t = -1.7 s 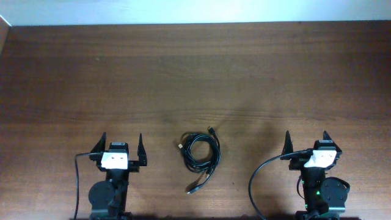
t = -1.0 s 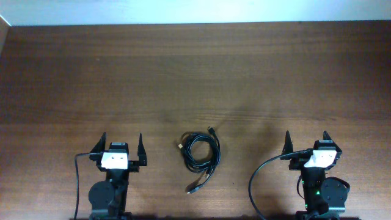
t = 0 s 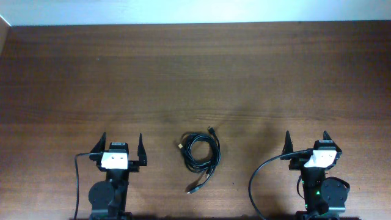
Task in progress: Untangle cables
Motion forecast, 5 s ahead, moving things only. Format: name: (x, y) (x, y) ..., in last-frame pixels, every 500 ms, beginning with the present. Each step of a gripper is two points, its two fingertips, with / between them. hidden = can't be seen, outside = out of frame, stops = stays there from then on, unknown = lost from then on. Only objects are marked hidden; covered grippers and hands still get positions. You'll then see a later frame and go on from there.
robot's left gripper: (106, 134)/(139, 134) (106, 134)/(139, 134) (112, 132)/(145, 135) (122, 133)/(153, 140) (120, 130)/(152, 140) (125, 130)/(156, 140) (140, 123)/(168, 137) (177, 120)/(197, 145) (193, 118)/(209, 141) (193, 123)/(209, 145) (188, 124)/(203, 145)

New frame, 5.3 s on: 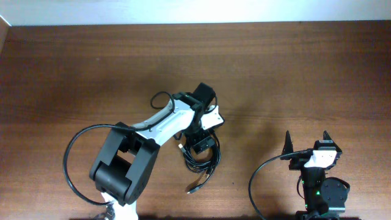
black coiled cable bundle: (201, 155) (201, 155) (201, 155) (203, 154) (213, 153) (227, 153) (244, 146) (240, 140) (236, 133) (237, 133) (242, 137)
robot's left gripper: (189, 128)/(203, 150) (190, 127)/(204, 149) (188, 127)/(203, 148) (193, 133)/(201, 143) (202, 140)/(203, 141) (219, 143)/(219, 144) (236, 137)/(237, 137) (234, 132)/(235, 133) (225, 125)/(225, 125) (224, 127)/(226, 128) (228, 127)/(229, 127)
robot's right gripper: (288, 132)/(322, 132) (288, 132)/(322, 132) (288, 132)/(322, 132) (288, 132)/(322, 132) (288, 132)/(322, 132) (288, 132)/(322, 132) (288, 132)/(322, 132) (278, 133)/(302, 131) (276, 143)/(297, 144) (261, 133)/(276, 140) (257, 137)/(269, 144)

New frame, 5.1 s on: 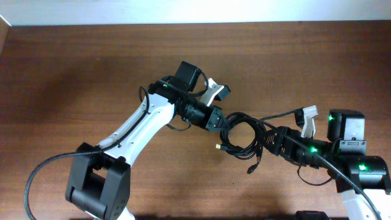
black coiled cable bundle: (243, 137) (241, 139) (245, 136) (249, 133) (254, 137) (256, 138) (254, 137) (249, 134) (243, 130) stops
robot's left gripper: (229, 128)/(229, 128) (226, 129)/(226, 129) (229, 125)/(229, 125) (240, 121)/(240, 121) (243, 126)/(243, 126) (243, 126)/(243, 126) (242, 125)/(242, 125) (234, 123)/(234, 123) (223, 120)/(223, 120) (225, 120)/(226, 119) (229, 119)/(229, 119)
robot's right gripper: (257, 137)/(269, 144) (263, 137)/(279, 143) (265, 137)/(281, 144) (263, 137)/(279, 144) (272, 143)/(290, 152) (274, 145)/(293, 155) (273, 144)/(293, 153) (261, 145)/(277, 145) (265, 145)/(283, 145) (270, 145)/(290, 147) (264, 142)/(282, 144)

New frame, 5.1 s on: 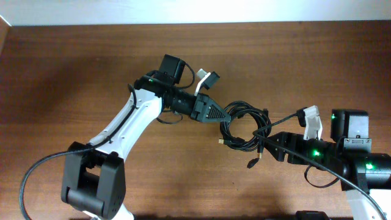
black coiled cable bundle: (245, 128) (252, 130) (252, 131) (250, 130) (252, 129) (254, 132) (257, 134) (257, 133) (255, 132) (255, 133) (258, 138)
robot's left gripper: (230, 118)/(230, 118) (238, 120)/(238, 120) (239, 120)/(239, 120) (239, 119)/(240, 119) (239, 119)/(239, 119) (242, 121)/(242, 121) (243, 123)/(243, 123) (241, 121)/(241, 121) (240, 119)/(240, 119) (239, 120)/(239, 120) (242, 125)/(242, 126)
robot's right gripper: (264, 142)/(281, 144) (260, 141)/(276, 143) (257, 153)/(277, 150) (255, 140)/(272, 138) (260, 130)/(279, 136) (273, 143)/(296, 156) (281, 148)/(305, 163) (275, 146)/(299, 157) (275, 143)/(297, 149) (278, 144)/(302, 147) (290, 140)/(316, 154)

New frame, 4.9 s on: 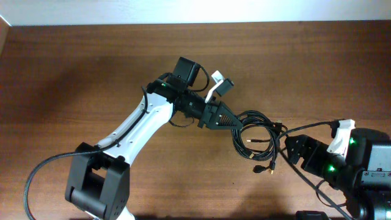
black coiled cable bundle: (257, 137) (261, 144) (261, 144) (261, 143) (260, 142) (262, 139) (264, 138) (265, 139) (264, 138) (259, 138) (255, 142)
robot's left gripper: (242, 125)/(242, 125) (248, 133)/(248, 133) (250, 132)/(249, 132) (250, 130)/(250, 131) (252, 128)/(252, 128) (253, 129)/(253, 130) (253, 129)/(253, 130) (252, 128)/(252, 128) (252, 128)/(252, 128) (250, 126)/(250, 126) (249, 125)/(249, 125)
robot's right gripper: (287, 140)/(314, 152) (294, 140)/(322, 156) (284, 141)/(314, 149) (279, 143)/(309, 146) (270, 142)/(297, 141) (282, 142)/(306, 152) (288, 143)/(312, 155) (293, 147)/(318, 161) (293, 147)/(321, 162) (281, 141)/(311, 149) (272, 147)/(300, 146)

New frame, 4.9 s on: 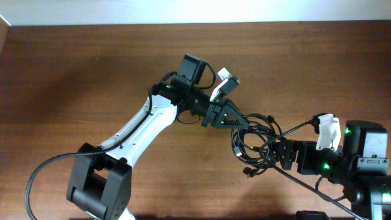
black coiled cable bundle: (256, 141) (253, 144) (259, 145) (265, 147) (265, 153) (265, 153) (264, 153) (270, 148) (272, 143) stops
robot's left gripper: (249, 125)/(249, 125) (248, 125)/(248, 125) (246, 121)/(246, 121) (258, 133)/(258, 133) (265, 137)/(264, 138) (265, 137)/(264, 137) (268, 130)/(261, 143) (242, 122)/(255, 133) (246, 120)/(260, 133) (252, 122)/(265, 135) (258, 128)/(259, 128)
robot's right gripper: (274, 146)/(303, 146) (270, 148)/(298, 145) (269, 151)/(297, 145) (271, 150)/(298, 145) (271, 151)/(292, 145) (276, 151)/(281, 149) (278, 149)/(279, 149) (284, 146)/(284, 146) (284, 143)/(285, 143) (282, 142)/(282, 142) (281, 141)/(282, 141)

